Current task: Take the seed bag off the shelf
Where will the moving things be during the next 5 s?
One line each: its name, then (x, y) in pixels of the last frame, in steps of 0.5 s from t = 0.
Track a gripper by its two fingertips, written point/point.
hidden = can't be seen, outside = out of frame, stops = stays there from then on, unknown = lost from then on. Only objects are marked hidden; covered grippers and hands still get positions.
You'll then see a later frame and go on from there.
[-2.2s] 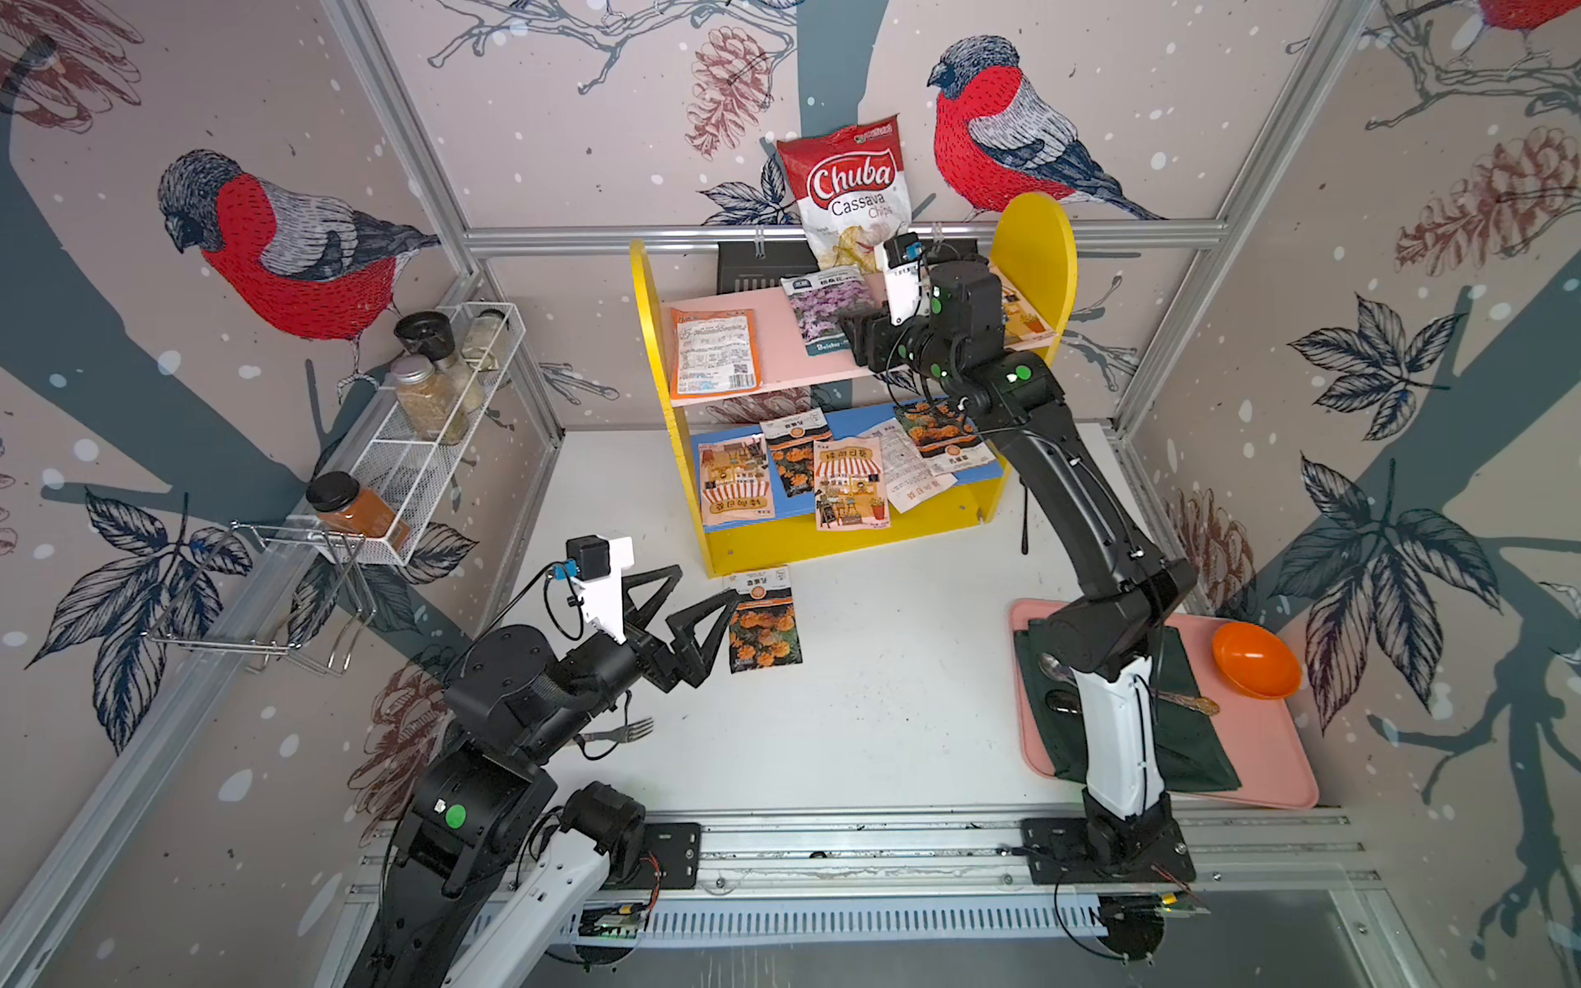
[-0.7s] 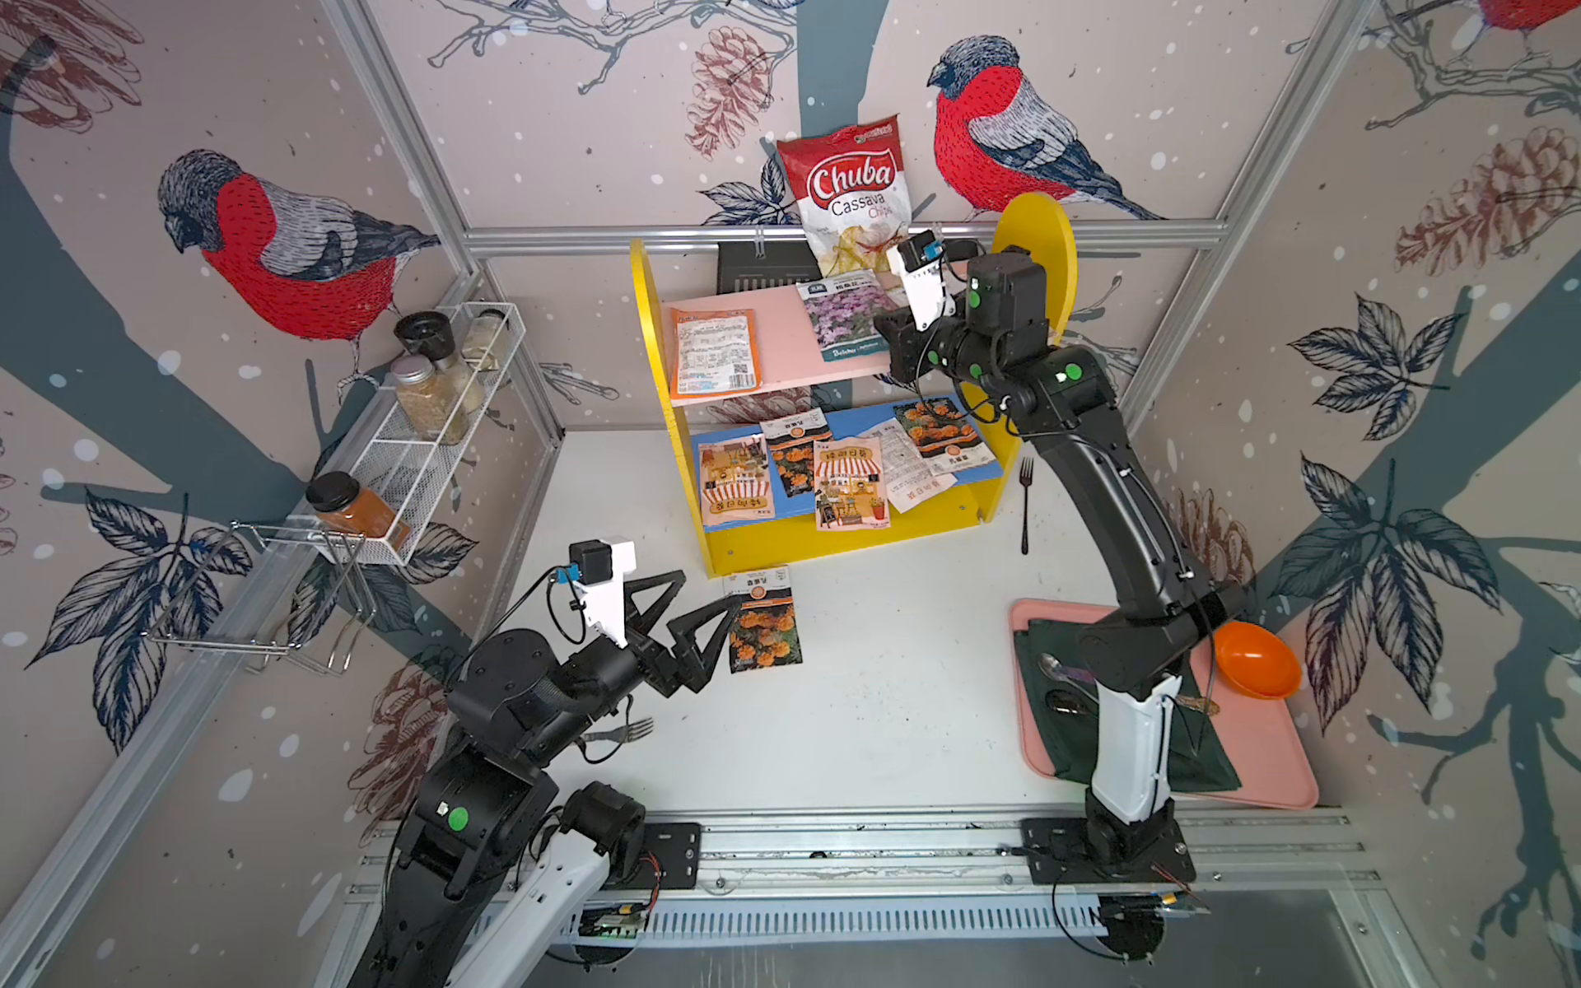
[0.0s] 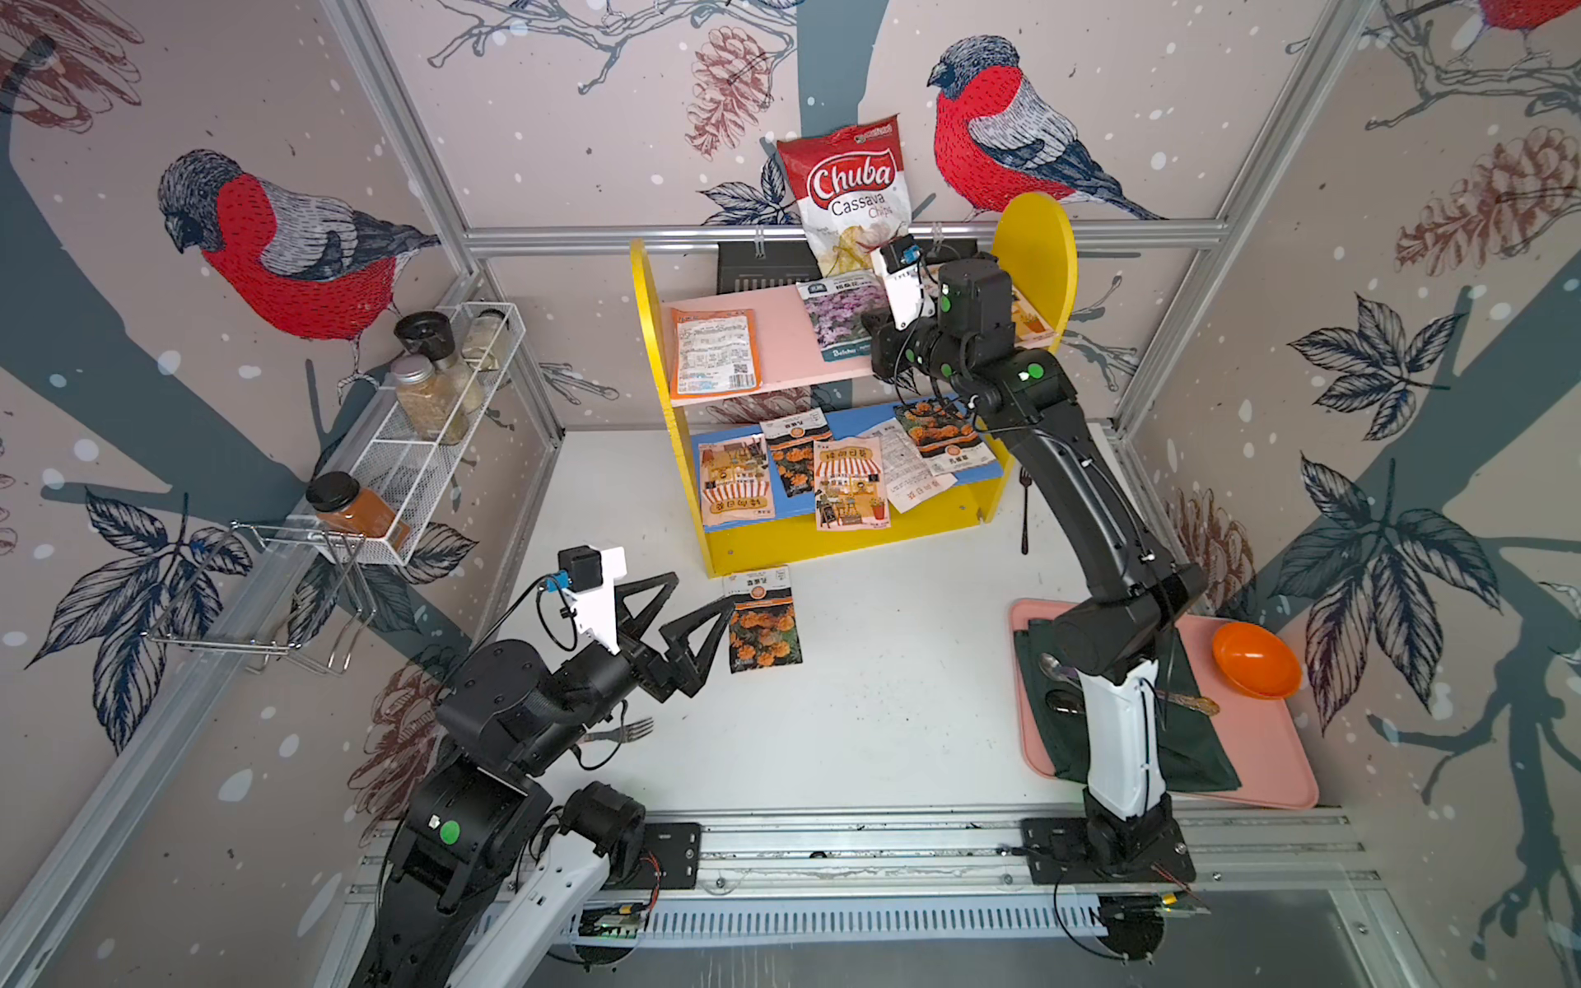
purple flower seed bag: (845, 316) (844, 322) (845, 334) (850, 341) (852, 341) (852, 341) (852, 341) (853, 342) (855, 345) (856, 349) (864, 393)
robot's right gripper: (861, 319)/(864, 317) (863, 335)/(866, 333) (854, 351)/(857, 349) (864, 331)/(884, 322) (907, 332)/(958, 335) (916, 361)/(937, 387) (890, 358)/(904, 380) (876, 356)/(885, 374) (874, 351)/(877, 357) (870, 347)/(871, 349) (890, 419)/(891, 420)

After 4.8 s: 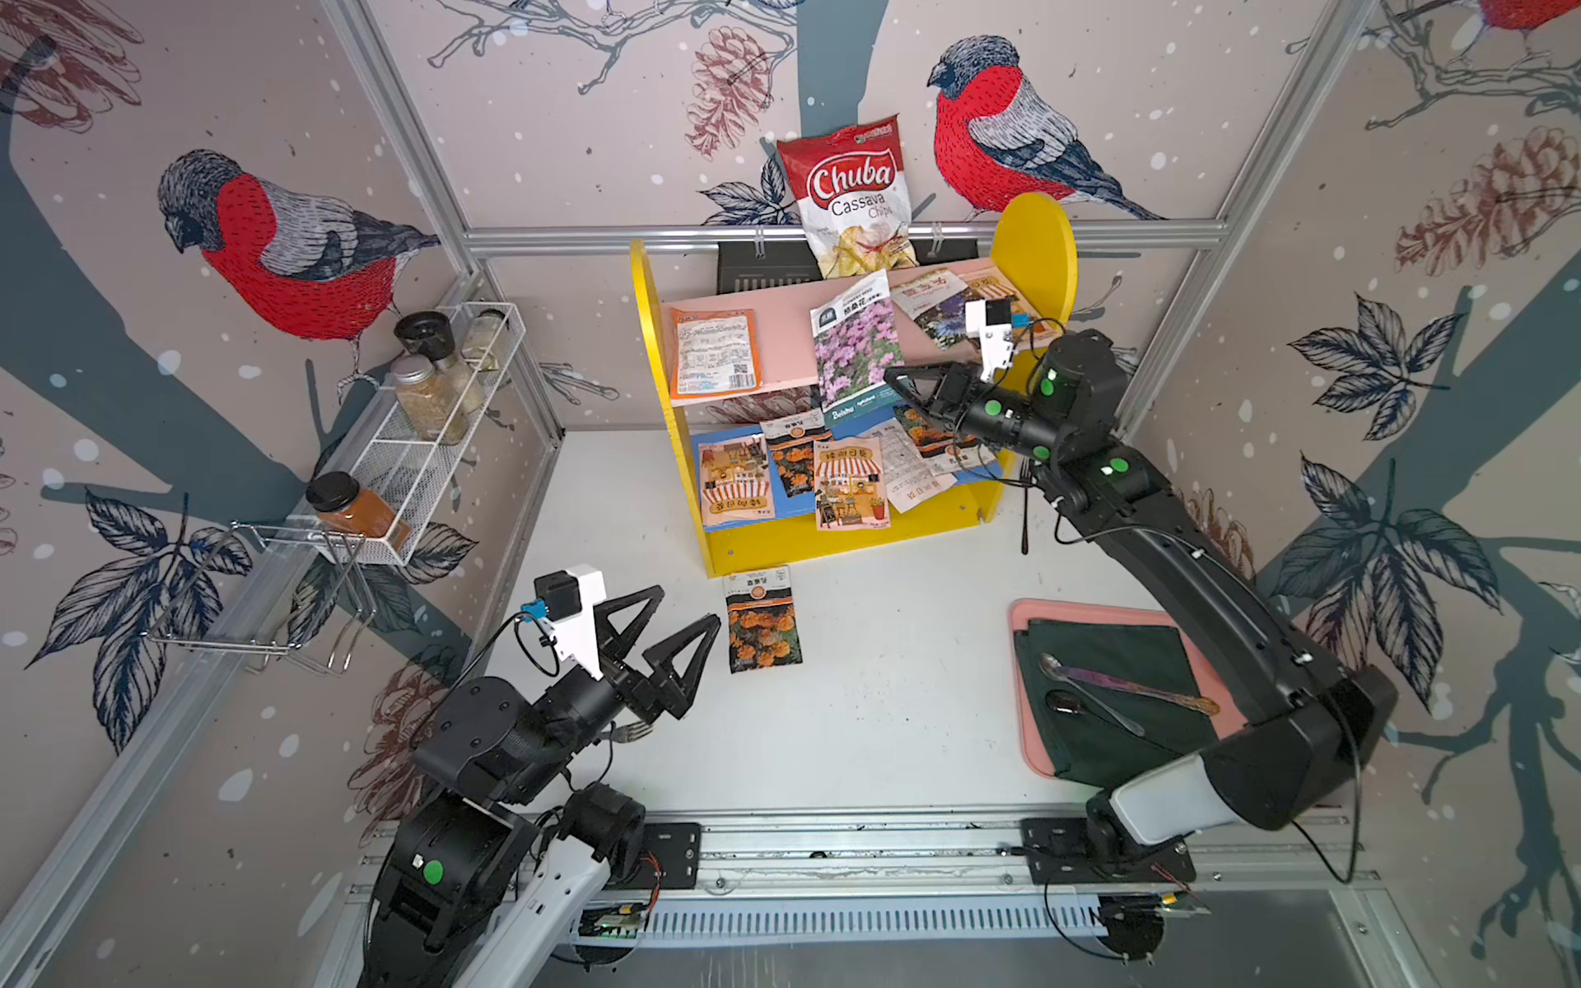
purple flower seed bag: (857, 351) (873, 459) (875, 542) (858, 582) (843, 598) (829, 607) stops
robot's left gripper: (664, 589)/(718, 618) (700, 591)/(744, 640) (696, 630)/(739, 680) (675, 659)/(723, 700) (670, 669)/(719, 709) (669, 669)/(719, 707) (665, 669)/(716, 707) (664, 671)/(715, 708) (666, 670)/(716, 706) (684, 632)/(733, 660) (715, 542)/(763, 555)
robot's right gripper: (885, 374)/(886, 375) (907, 479)/(908, 479) (899, 578)/(901, 579) (876, 605)/(878, 605) (861, 616)/(863, 617) (848, 625)/(851, 626) (851, 634)/(854, 635) (835, 628)/(855, 636) (840, 610)/(896, 621) (907, 539)/(968, 544) (975, 360)/(1044, 367)

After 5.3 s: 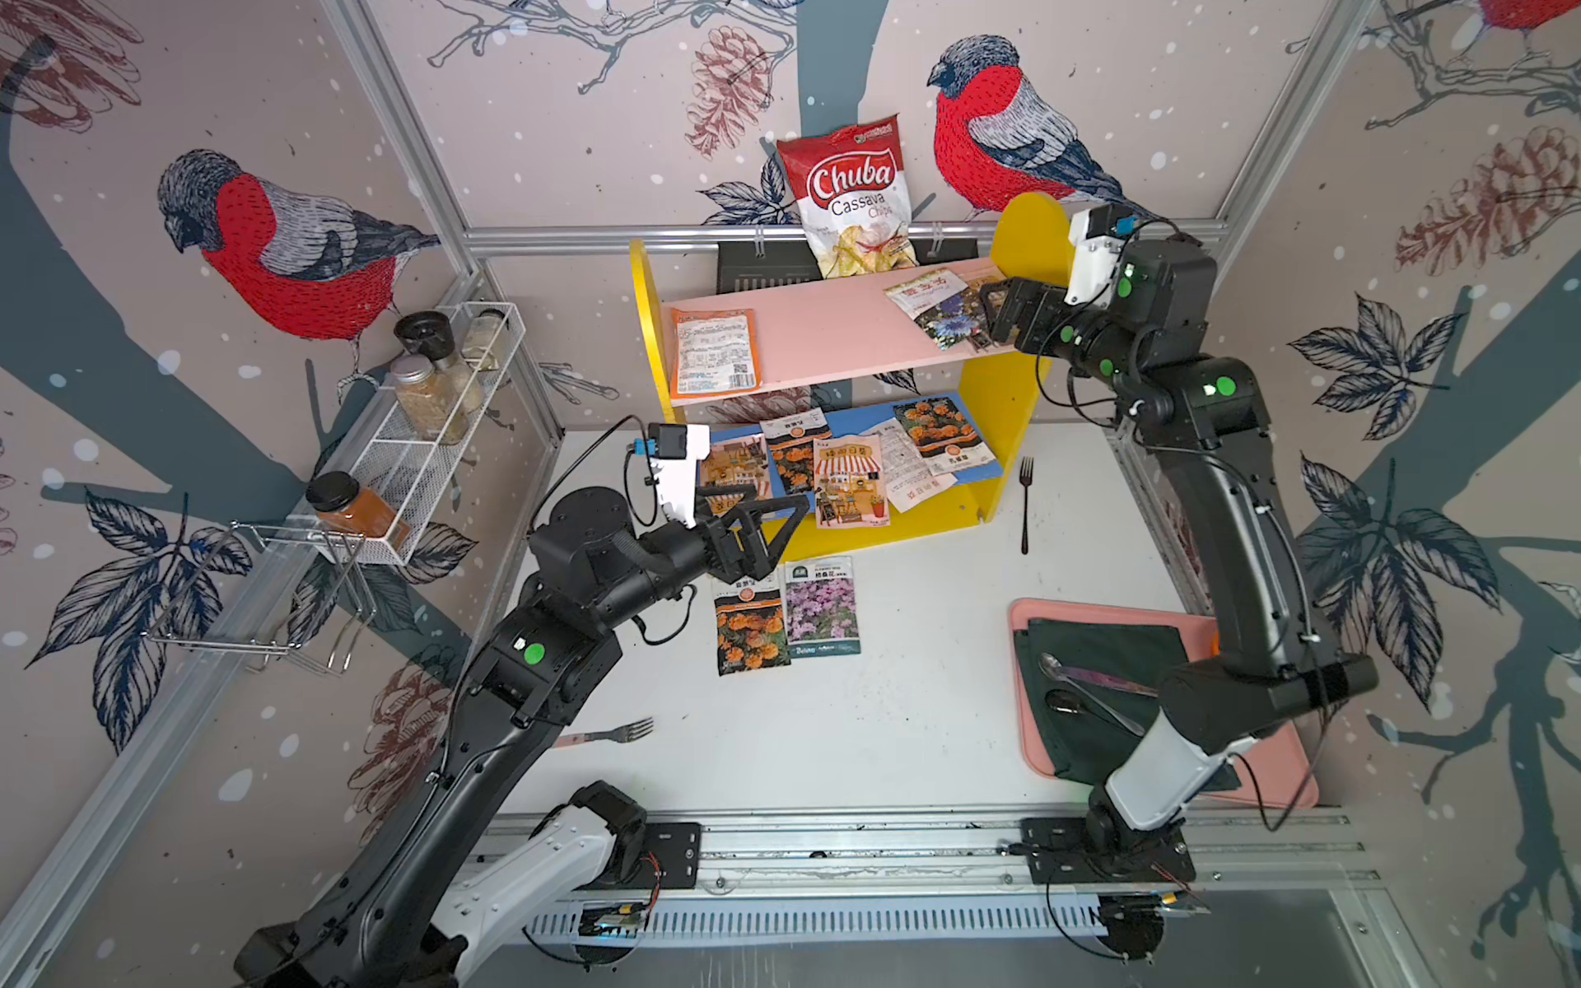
blue flower seed bag: (946, 309) (946, 309) (941, 306) (941, 306) (941, 306) (926, 319) (911, 331) (897, 341) stops
robot's left gripper: (756, 490)/(805, 503) (803, 451)/(853, 466) (802, 458)/(852, 473) (796, 460)/(847, 476) (794, 462)/(846, 478) (792, 463)/(844, 481) (790, 468)/(842, 485) stops
robot's right gripper: (981, 292)/(1041, 303) (972, 304)/(1021, 319) (966, 301)/(1006, 315) (972, 304)/(997, 314) (984, 307)/(996, 312) (984, 316)/(986, 318) (975, 330)/(977, 331) (951, 344)/(954, 345) (941, 341)/(955, 347) (939, 341)/(958, 348) (944, 345)/(967, 351)

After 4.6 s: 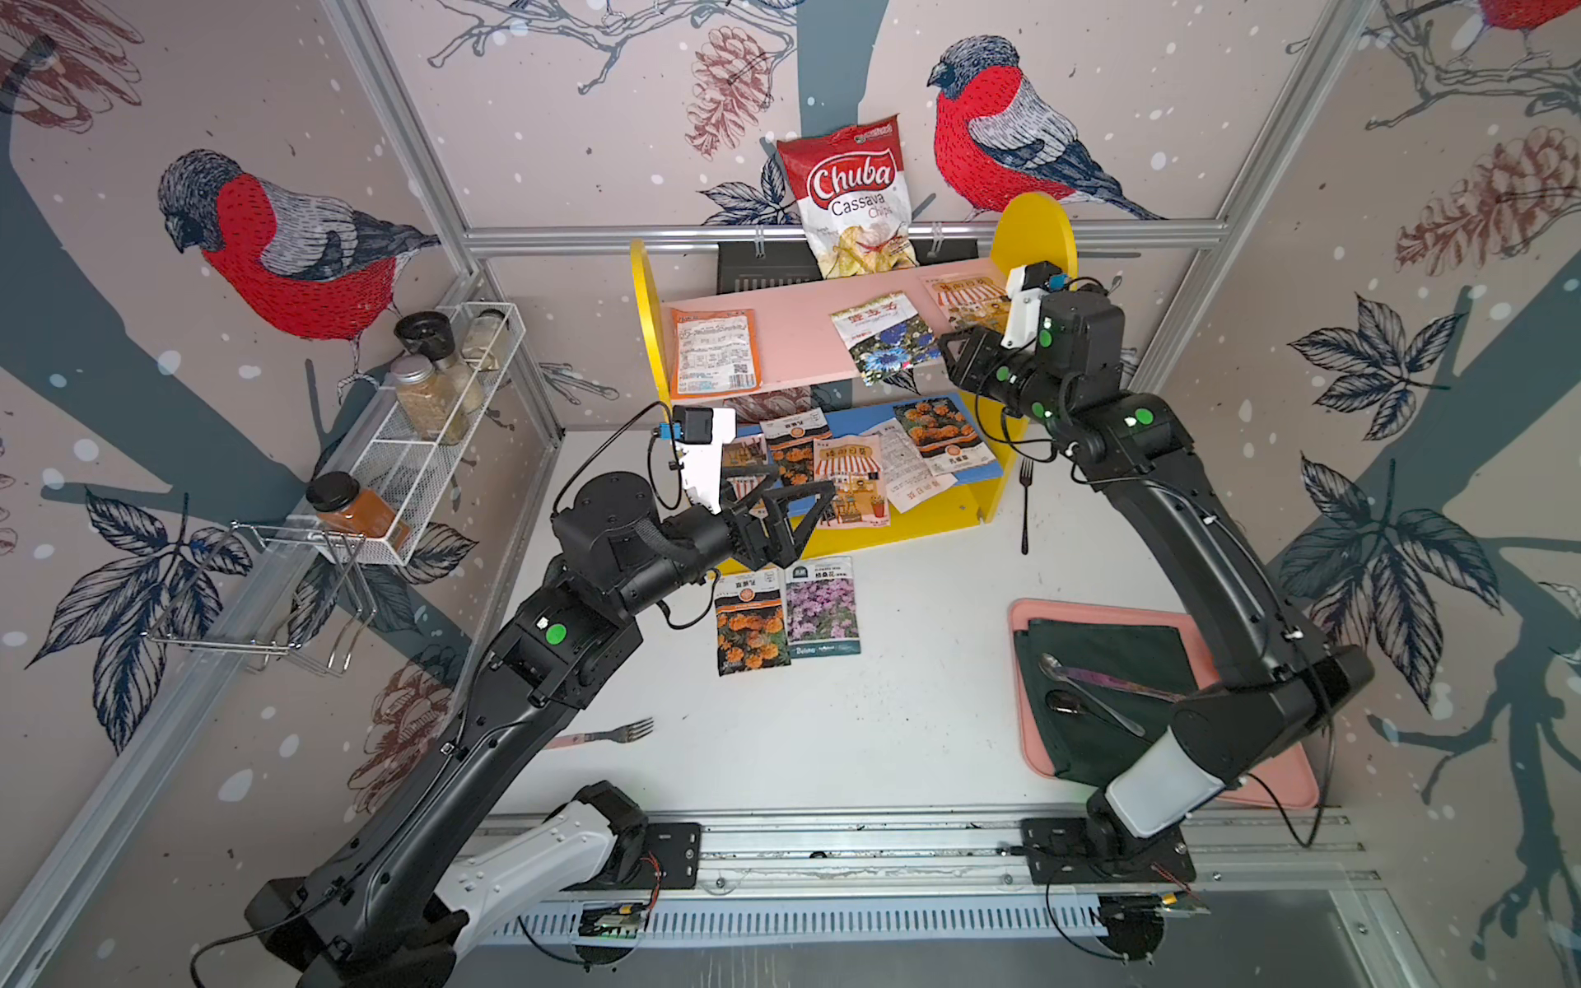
robot's left gripper: (779, 470)/(832, 489) (779, 470)/(831, 489) (778, 471)/(830, 490) (773, 473)/(826, 492) (770, 476)/(823, 495) (767, 486)/(820, 515) (730, 546)/(778, 599) (705, 589)/(751, 649) (699, 602)/(744, 663) stops
robot's right gripper: (940, 339)/(960, 347) (943, 345)/(967, 350) (935, 350)/(977, 352) (934, 341)/(997, 344) (952, 355)/(1015, 363) (948, 379)/(979, 403) (925, 357)/(940, 385) (903, 347)/(913, 370) (904, 356)/(909, 369) (916, 343)/(921, 360) (916, 345)/(919, 355)

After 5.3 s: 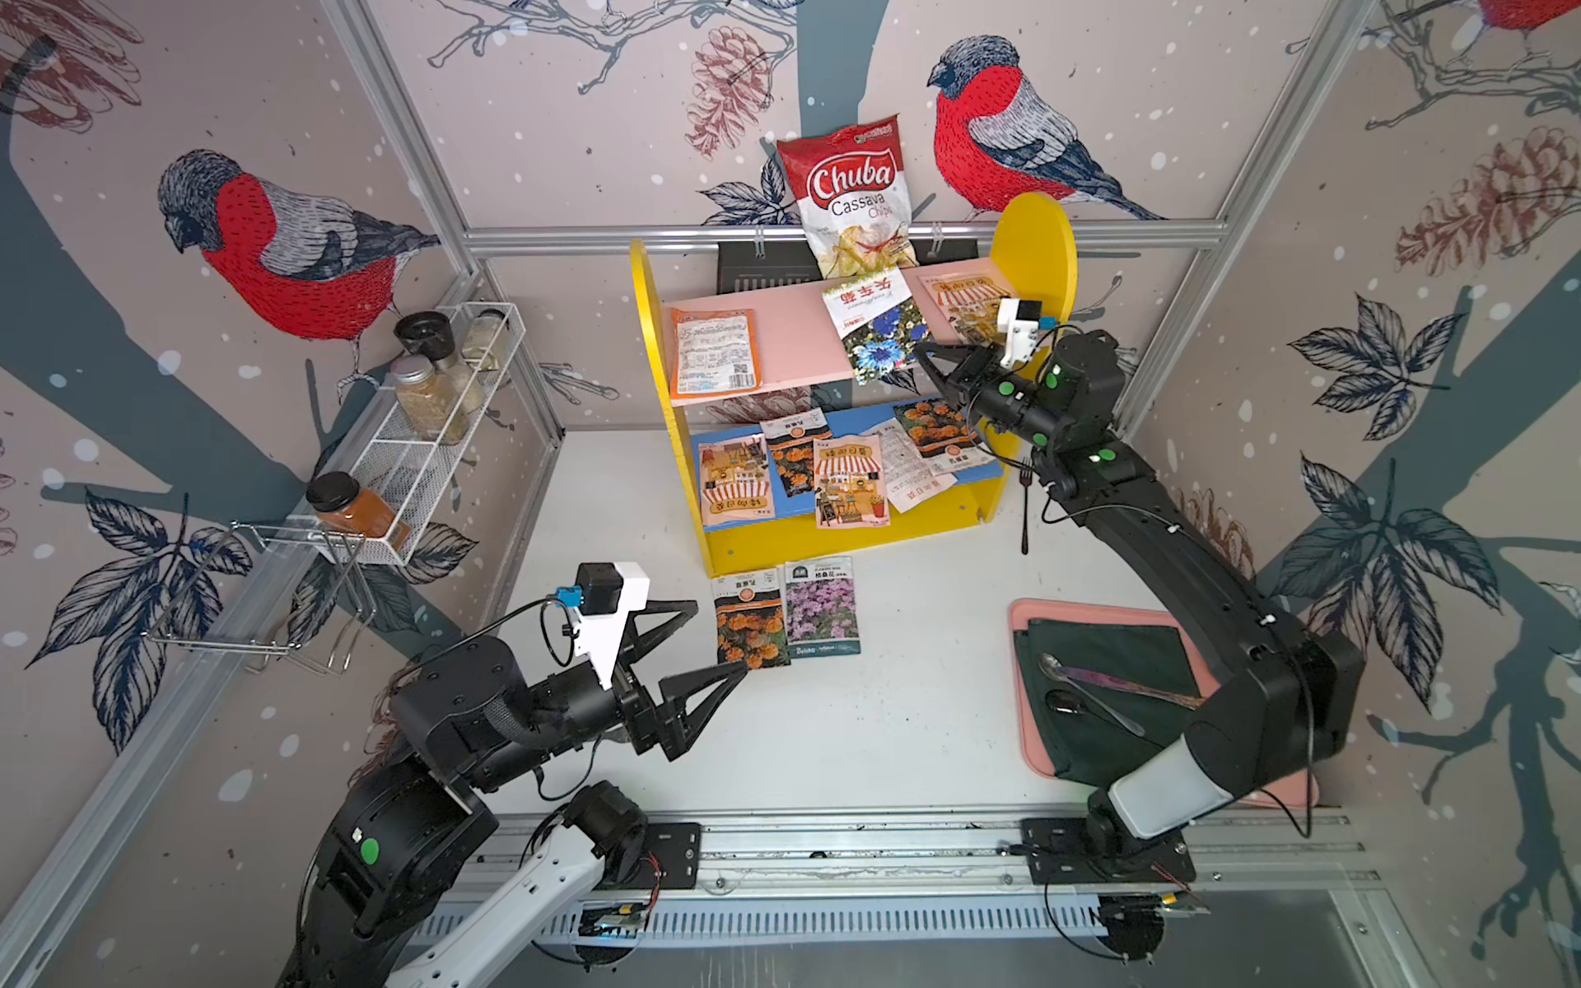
blue flower seed bag: (882, 329) (899, 348) (944, 432) (934, 561) (916, 594) (891, 591) (877, 596) stops
robot's left gripper: (700, 606)/(746, 665) (701, 604)/(747, 660) (703, 592)/(749, 648) (696, 584)/(744, 636) (691, 585)/(740, 629) (691, 587)/(741, 629) (688, 577)/(741, 617) stops
robot's right gripper: (916, 348)/(917, 350) (931, 363)/(931, 365) (978, 459)/(979, 460) (961, 581)/(963, 582) (940, 619)/(942, 621) (911, 602)/(913, 603) (896, 610)/(898, 611) (897, 625)/(899, 626) (877, 630)/(901, 644) (861, 618)/(915, 636) (844, 622)/(907, 625)

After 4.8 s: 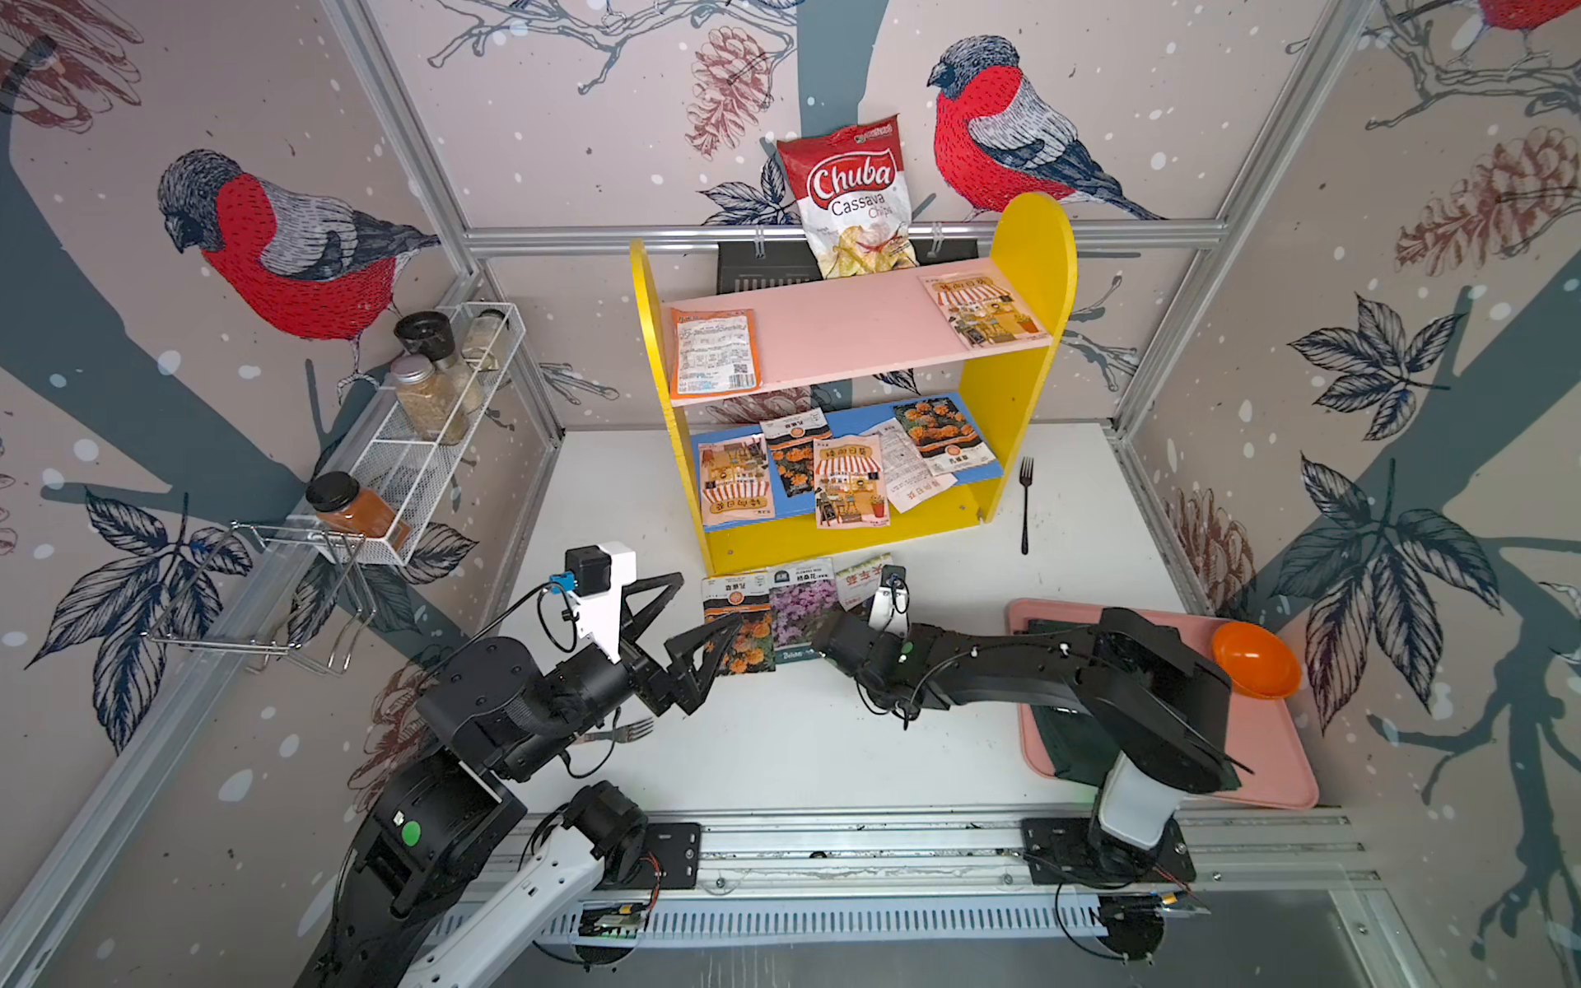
orange seed bag with white label: (714, 353) (714, 353) (714, 353) (714, 353) (714, 353) (714, 353) (714, 353) (714, 353) (714, 353) (739, 356) (763, 359)
robot's left gripper: (686, 578)/(741, 617) (692, 575)/(748, 613) (701, 566)/(758, 602) (706, 509)/(771, 544) (681, 454)/(759, 479) (636, 458)/(721, 474) (626, 484)/(710, 504) (618, 499)/(702, 522) (620, 510)/(702, 535) (622, 518)/(702, 543) (665, 521)/(730, 532)
robot's right gripper: (849, 620)/(911, 627) (846, 627)/(908, 624) (843, 623)/(908, 617) (862, 595)/(924, 587) (867, 498)/(915, 496) (805, 433)/(826, 436) (765, 397)/(778, 404) (746, 382)/(758, 391) (748, 369)/(757, 377) (759, 370)/(761, 372) (805, 396)/(807, 397)

